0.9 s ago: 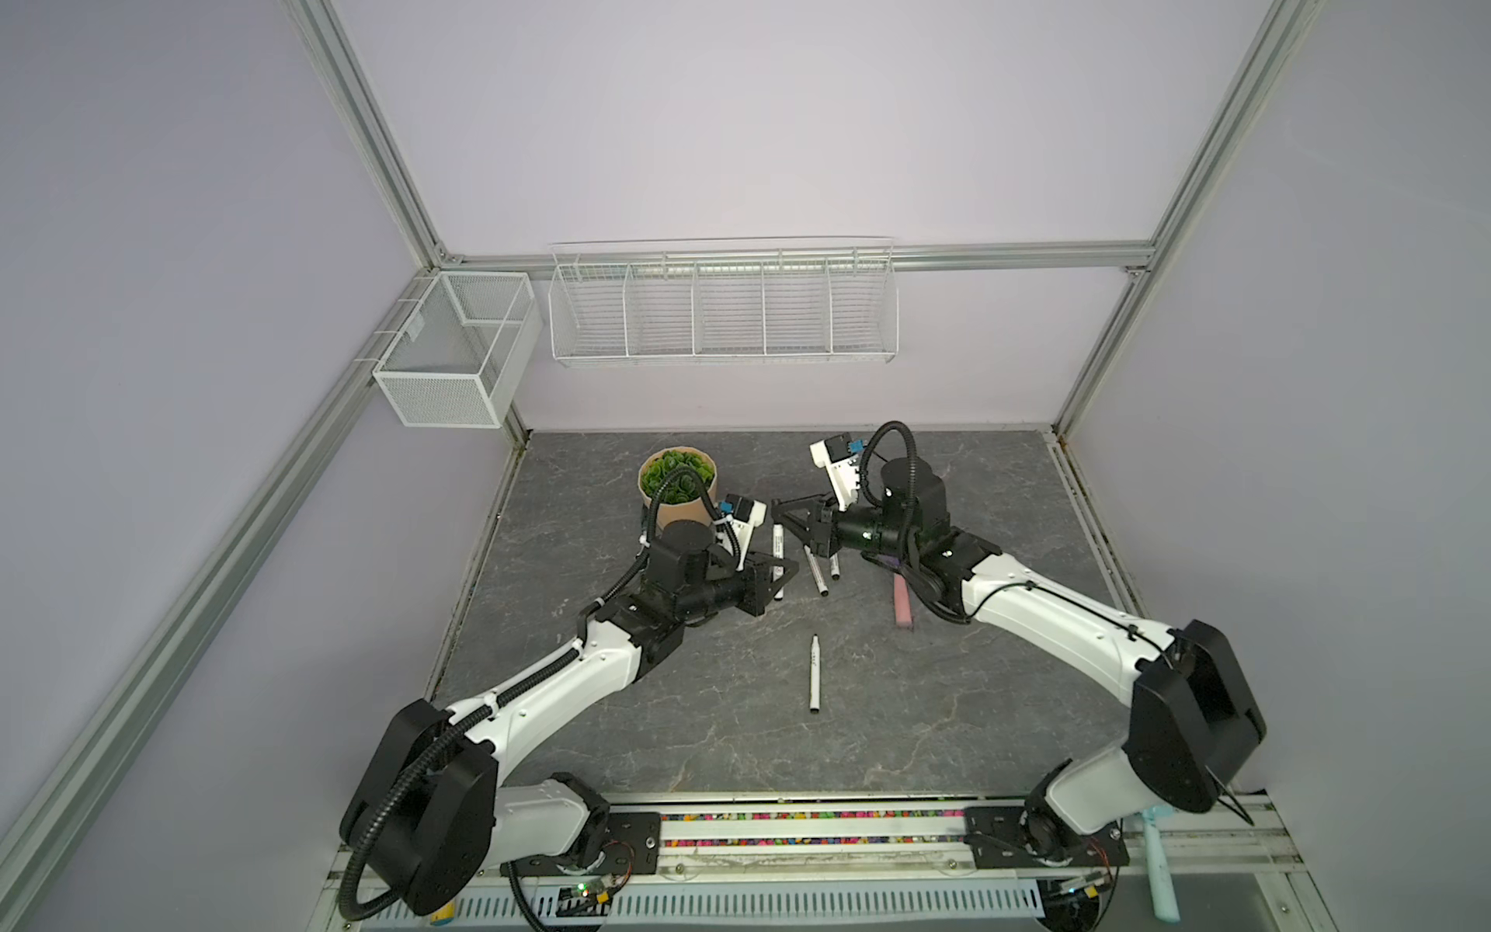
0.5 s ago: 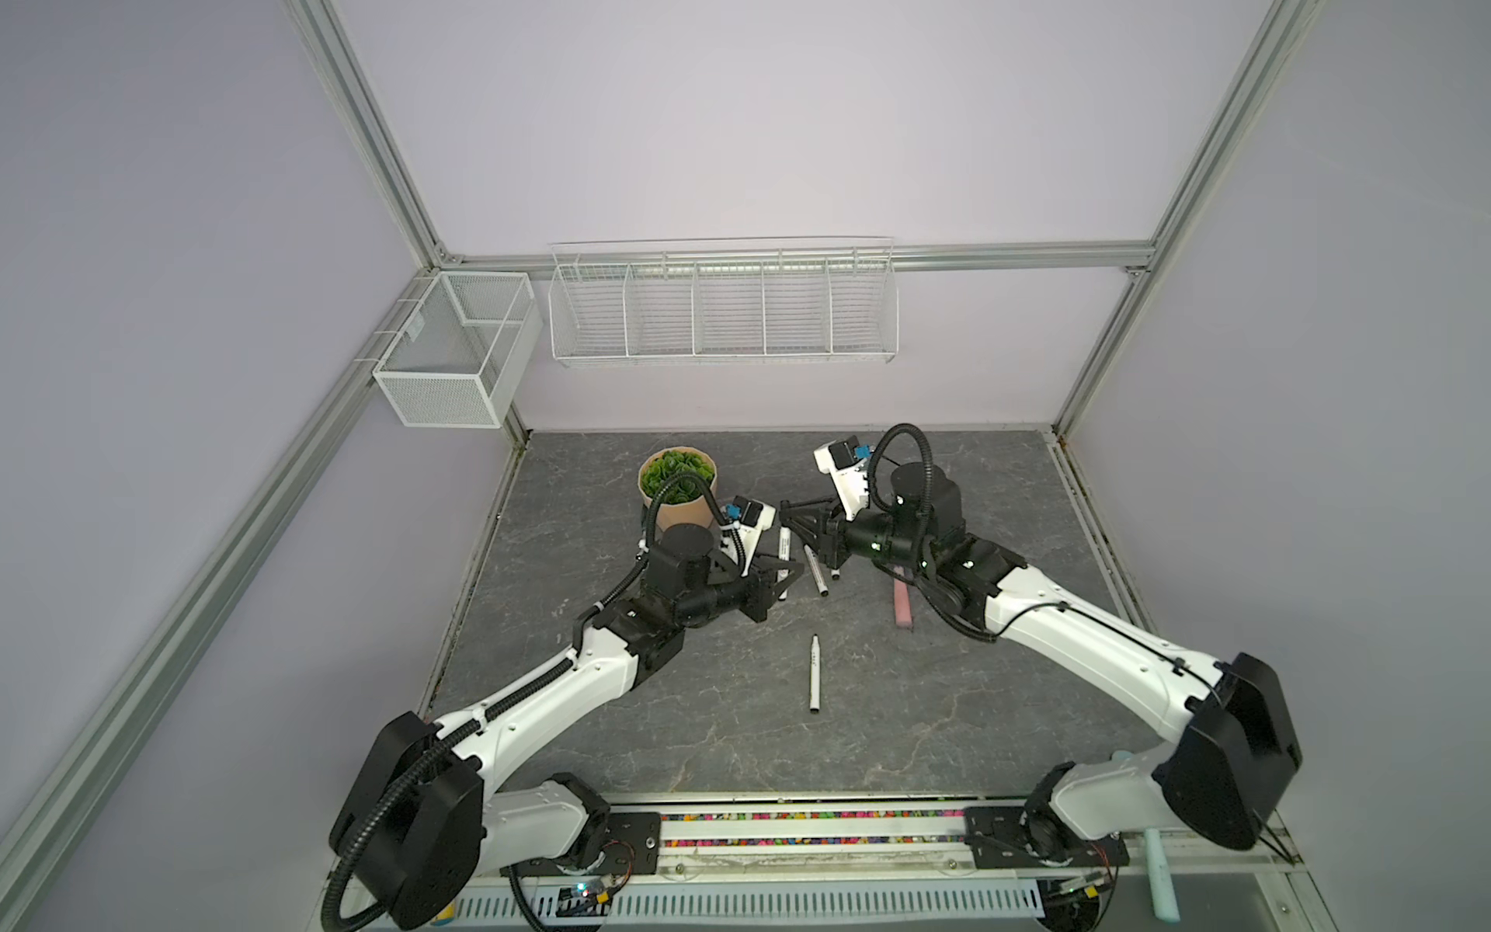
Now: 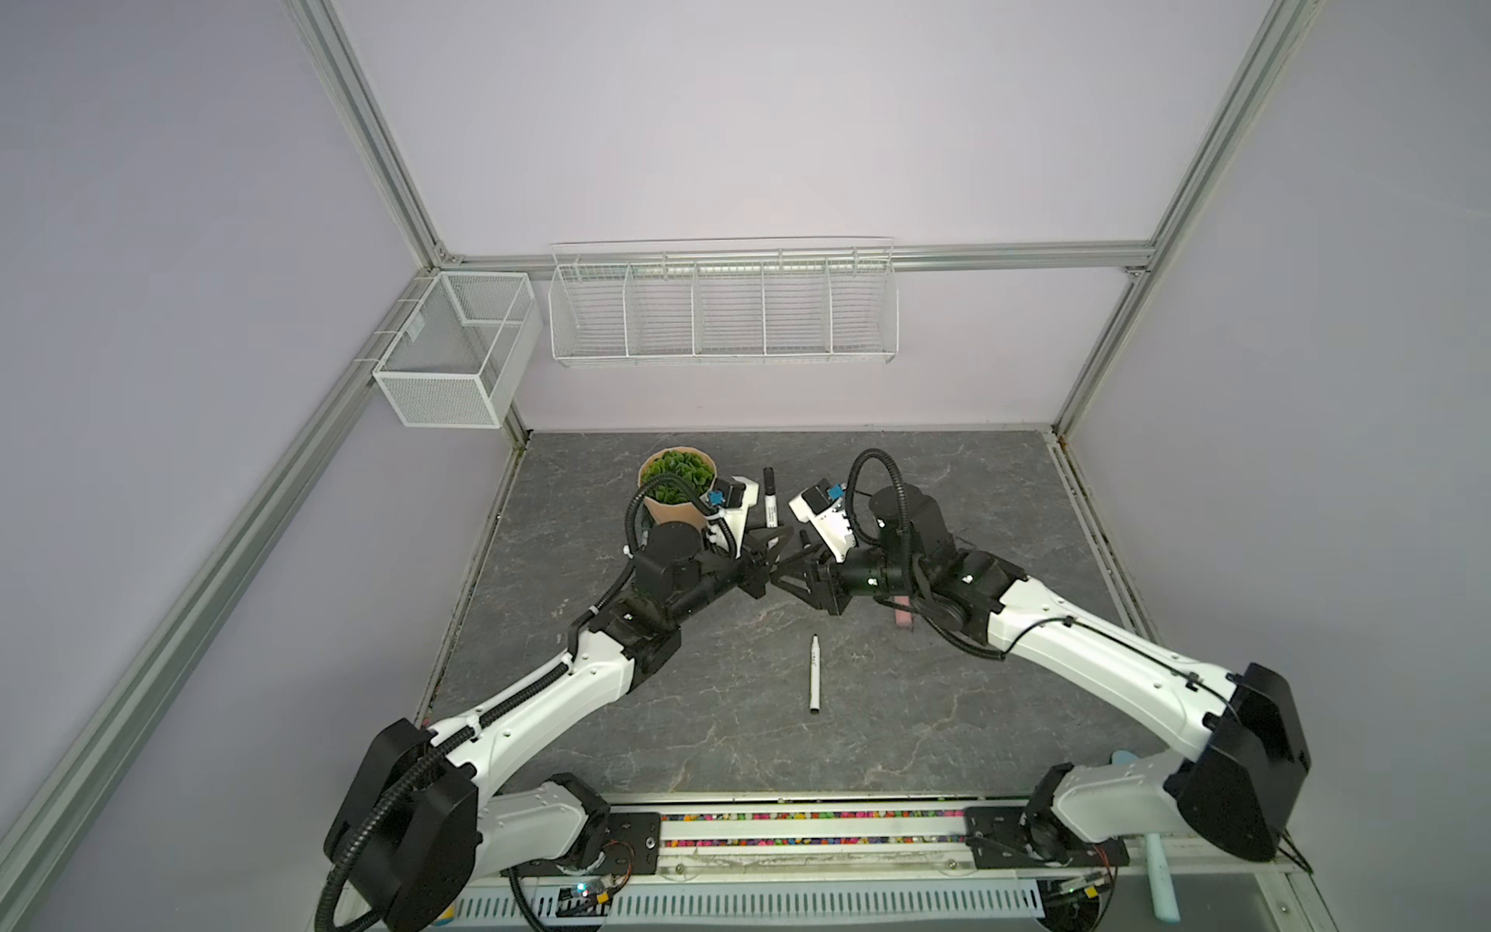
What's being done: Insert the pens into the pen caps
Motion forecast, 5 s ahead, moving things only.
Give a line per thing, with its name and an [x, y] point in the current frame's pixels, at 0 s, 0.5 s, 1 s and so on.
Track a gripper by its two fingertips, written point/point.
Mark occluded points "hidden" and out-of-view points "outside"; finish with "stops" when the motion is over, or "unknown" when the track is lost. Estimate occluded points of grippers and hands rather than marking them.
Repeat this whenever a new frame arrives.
white marker pen: [771, 524] [780, 559] [780, 573] [780, 573] [782, 570] [779, 563] [779, 548] [772, 557] [774, 556] stops
black pen cap: [769, 480] [787, 515] [792, 534] [792, 534] [794, 530] [788, 524] [785, 504] [783, 517] stops
left gripper: [778, 538]/[767, 534] [787, 566]/[776, 562] [787, 580]/[776, 573] [787, 580]/[776, 573] [787, 577]/[776, 570] [786, 572]/[772, 565] [786, 557]/[772, 550] [779, 566]/[765, 559] [781, 565]/[768, 558] stops
right gripper: [771, 578]/[776, 562] [804, 543]/[815, 522] [790, 534]/[787, 520] [790, 535]/[786, 521] [791, 531]/[787, 519] [785, 524]/[782, 512] [781, 504]/[778, 493] [782, 517]/[778, 508] stops

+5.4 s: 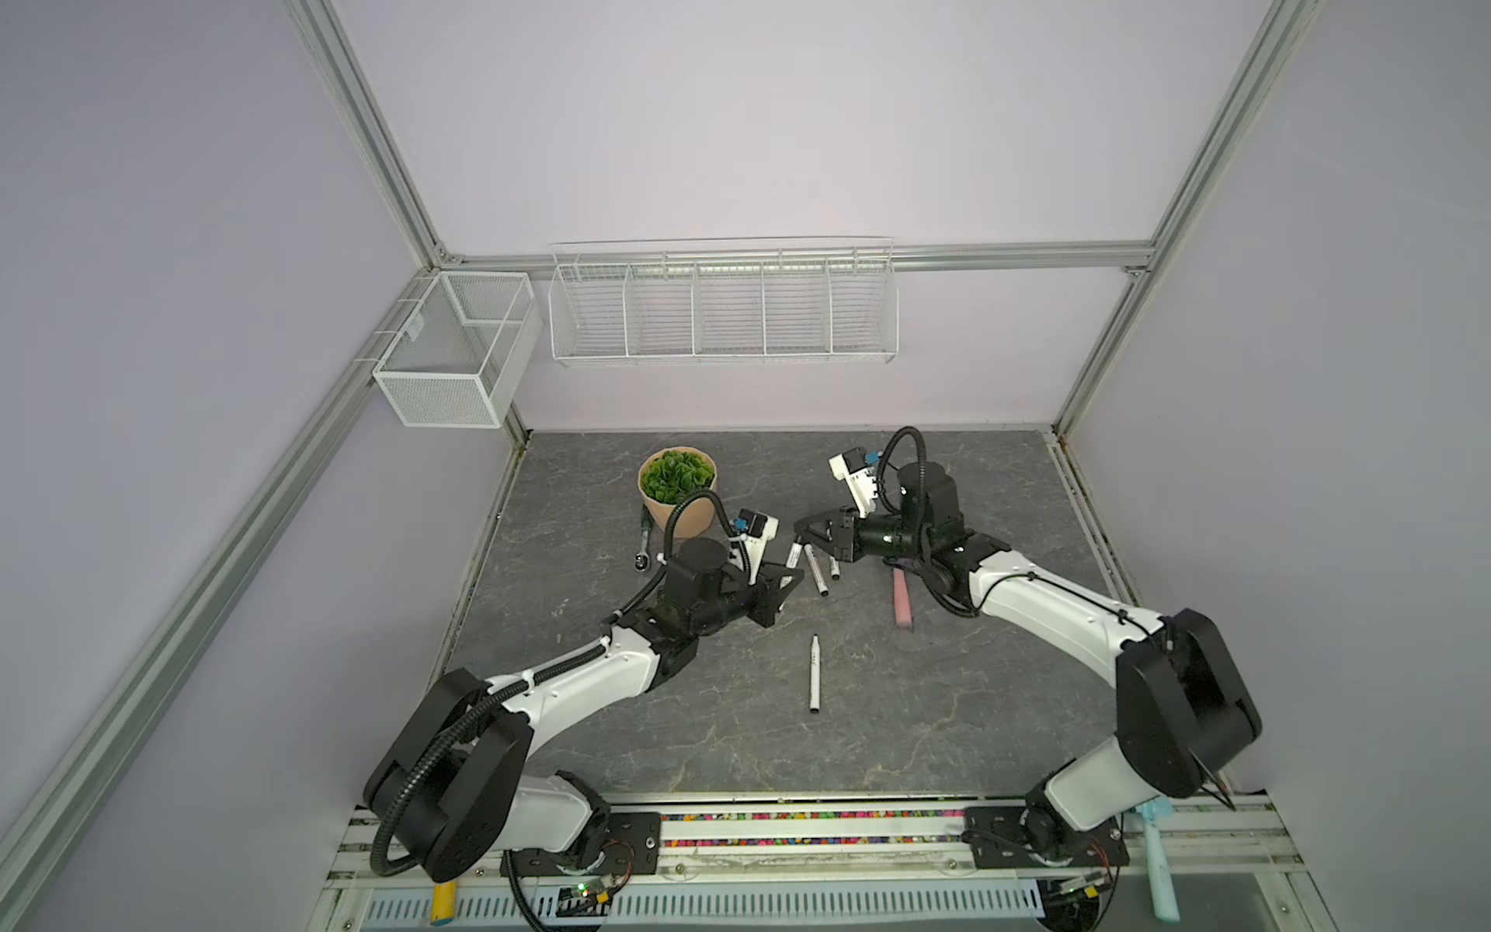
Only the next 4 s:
left gripper: [794, 578]/[783, 571] [793, 565]/[779, 558] [785, 568]/[771, 566] [792, 575]/[776, 573] [772, 579]/[758, 564] [692, 614]/[680, 597] [614, 572]/[598, 559] [608, 557]/[592, 548] [628, 581]/[612, 556]
right gripper: [799, 534]/[797, 524] [817, 534]/[817, 521] [844, 532]/[844, 521] [854, 541]/[854, 531] [851, 552]/[851, 543] [837, 568]/[837, 558] [950, 575]/[951, 547] [967, 583]/[968, 556] [972, 593]/[974, 563]

